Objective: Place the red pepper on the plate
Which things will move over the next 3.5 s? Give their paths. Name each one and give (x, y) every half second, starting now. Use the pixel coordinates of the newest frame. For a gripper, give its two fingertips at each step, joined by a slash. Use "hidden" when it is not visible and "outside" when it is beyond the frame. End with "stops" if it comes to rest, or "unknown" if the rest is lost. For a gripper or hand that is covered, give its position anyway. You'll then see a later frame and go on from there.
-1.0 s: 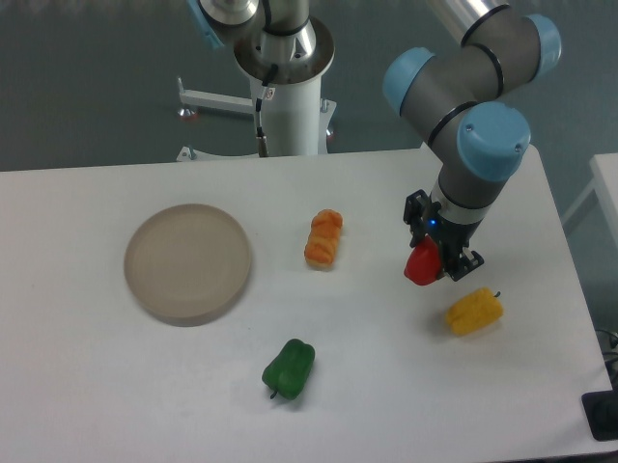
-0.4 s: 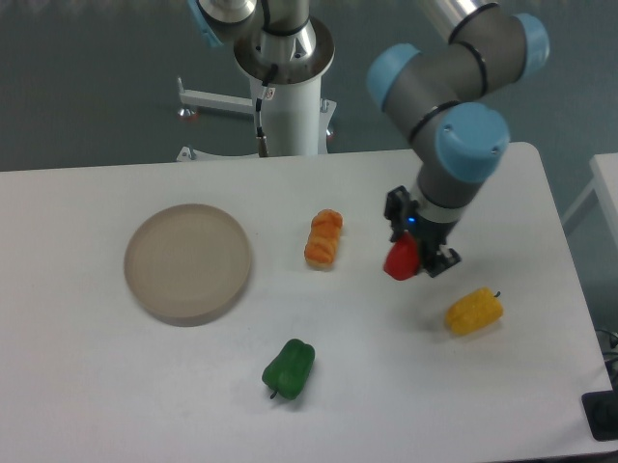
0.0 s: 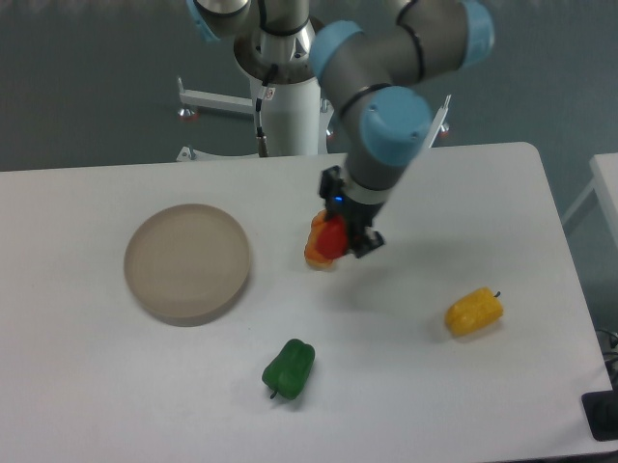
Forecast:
red pepper: (333, 238) (239, 249) (202, 267) (204, 272) (206, 277) stops
gripper: (341, 240)/(335, 230) (254, 246)/(249, 237) (213, 269)/(205, 255) (217, 281)/(193, 239) (320, 296)/(283, 257) (428, 272)/(395, 231) (444, 266)/(417, 222) (441, 269)/(413, 226)

